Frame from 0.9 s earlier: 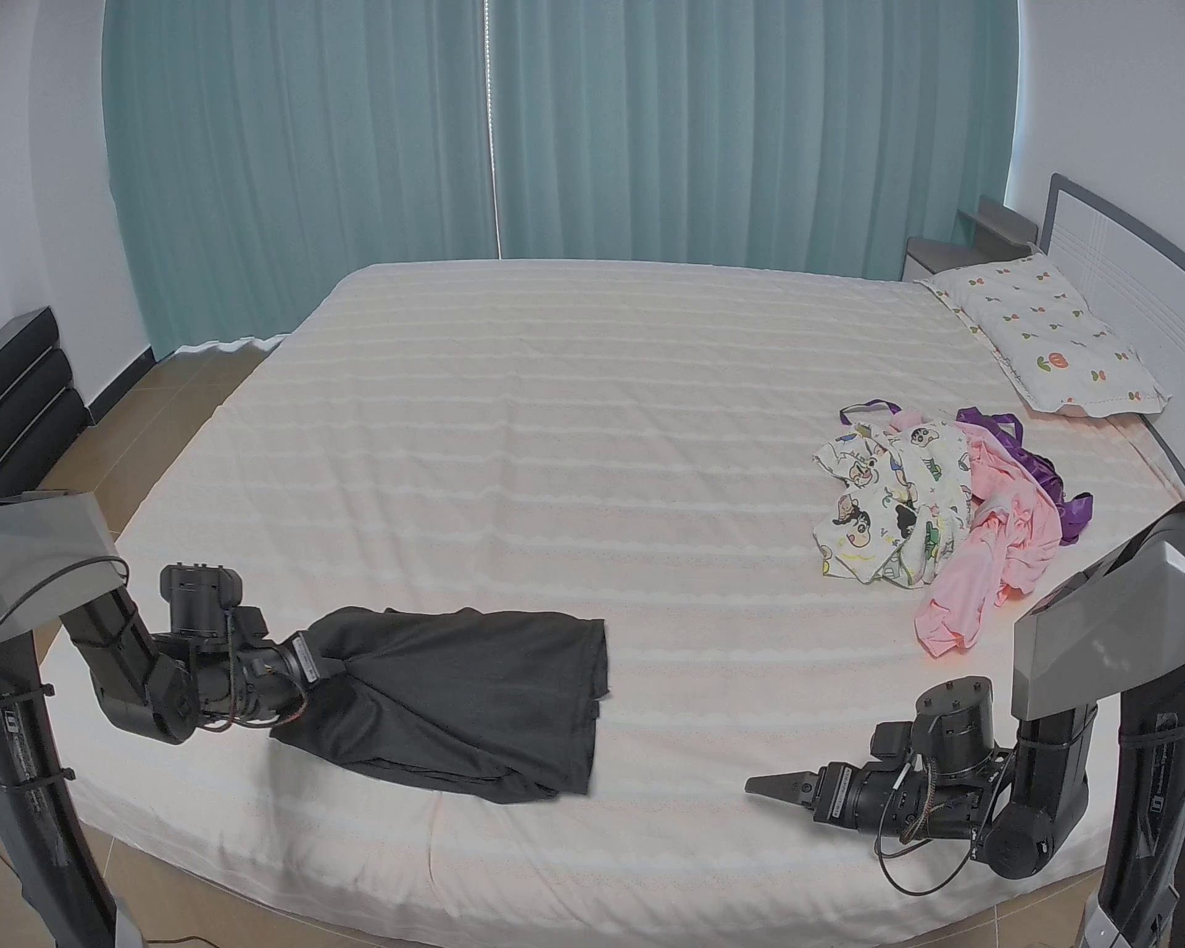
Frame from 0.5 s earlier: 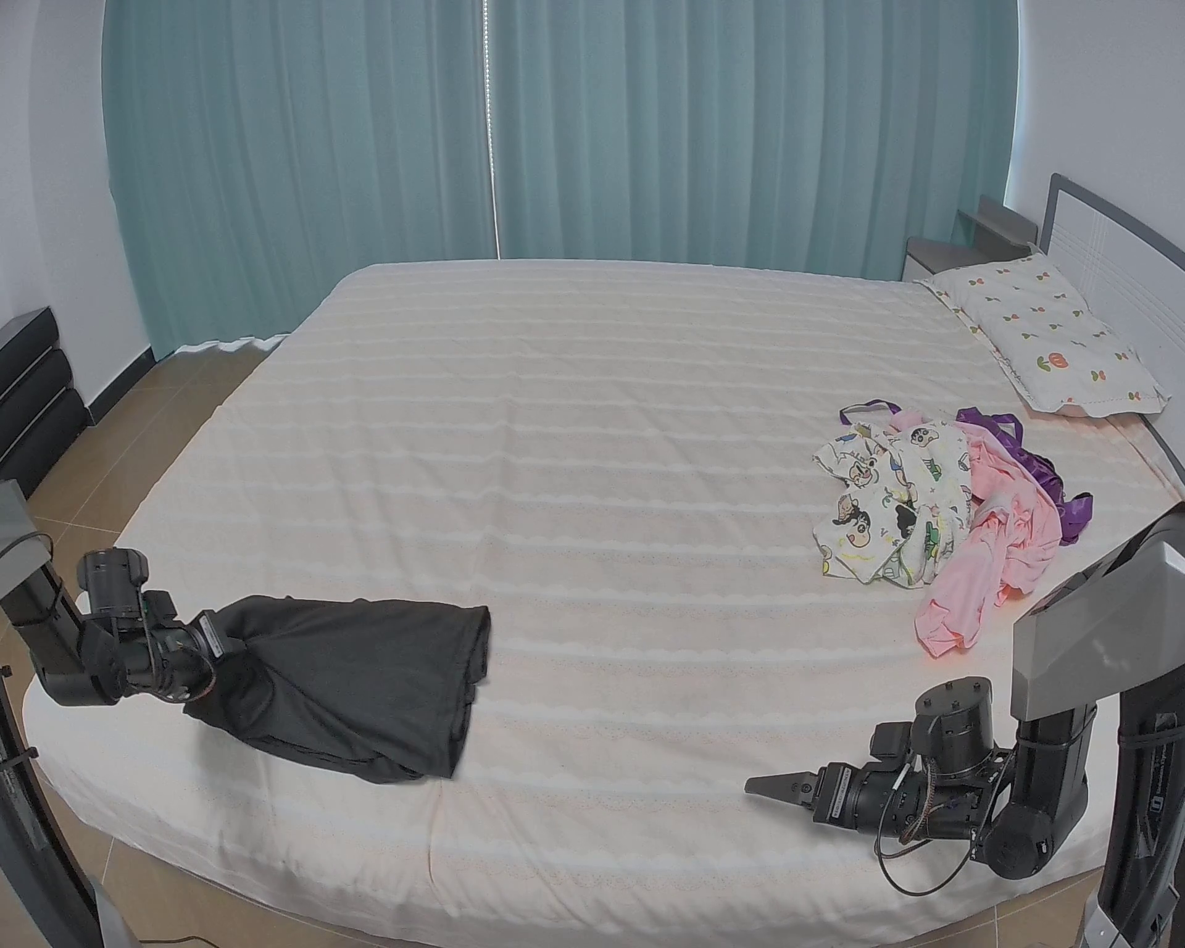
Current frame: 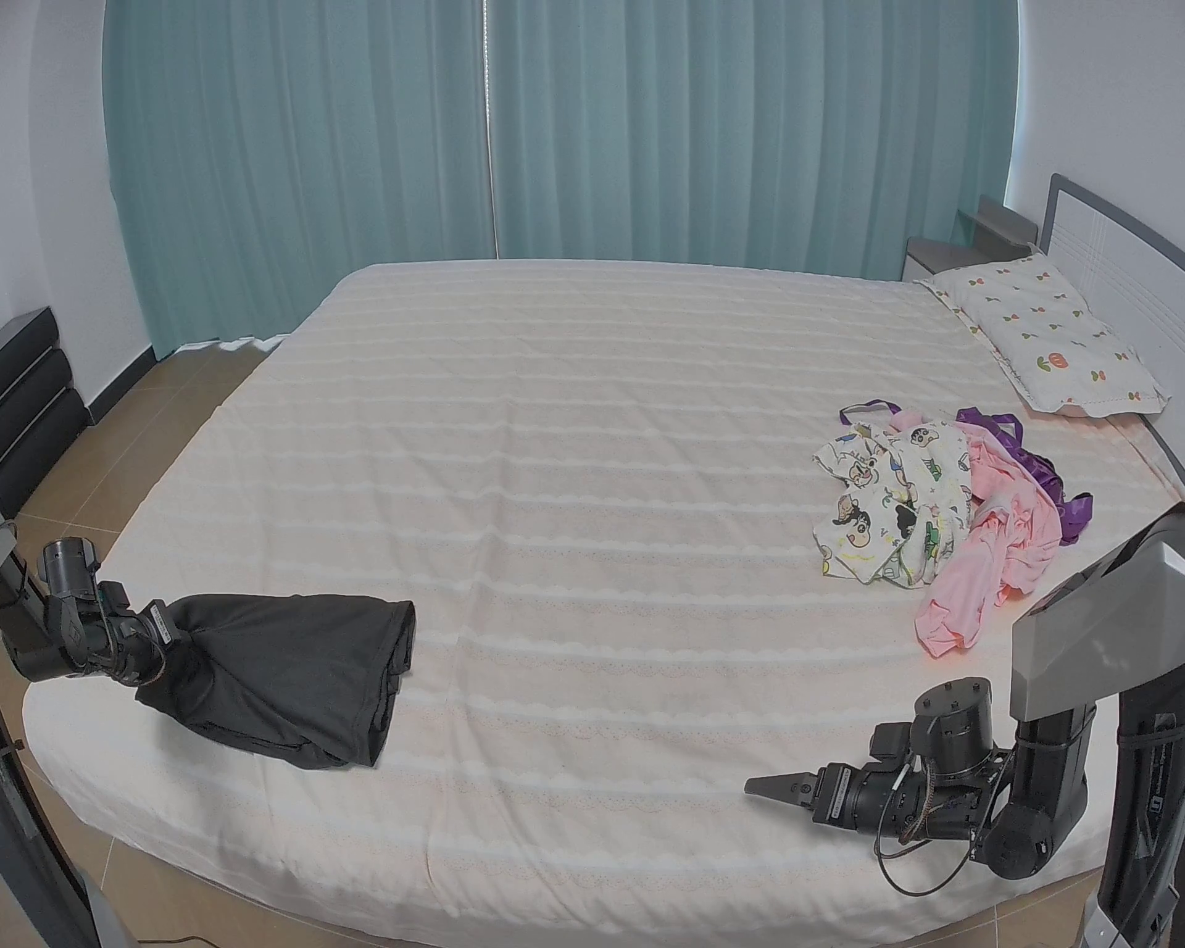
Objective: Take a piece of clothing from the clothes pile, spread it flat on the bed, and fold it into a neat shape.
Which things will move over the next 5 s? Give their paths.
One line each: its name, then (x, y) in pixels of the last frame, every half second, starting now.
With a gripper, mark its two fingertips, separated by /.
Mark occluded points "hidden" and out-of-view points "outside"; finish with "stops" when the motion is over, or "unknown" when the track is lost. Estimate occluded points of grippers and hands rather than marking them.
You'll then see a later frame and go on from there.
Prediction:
robot's left gripper: (187, 642)/(191, 638) (157, 654)/(197, 613) (110, 610)/(140, 555) (170, 608)/(206, 553) (214, 695)/(262, 662) (183, 783)/(224, 799) (155, 843)/(198, 913) (103, 809)/(157, 862) (65, 789)/(143, 837) (50, 787)/(133, 829) (50, 787)/(132, 828)
robot's right gripper: (751, 781)/(807, 800) (752, 780)/(808, 799) (763, 755)/(816, 774) (850, 676)/(900, 698) (987, 685)/(1038, 696) (1099, 757)/(1142, 734) (1088, 827)/(1152, 763) (1078, 844)/(1147, 768) (1087, 835)/(1149, 770) (1121, 794)/(1184, 756) (1148, 764)/outside

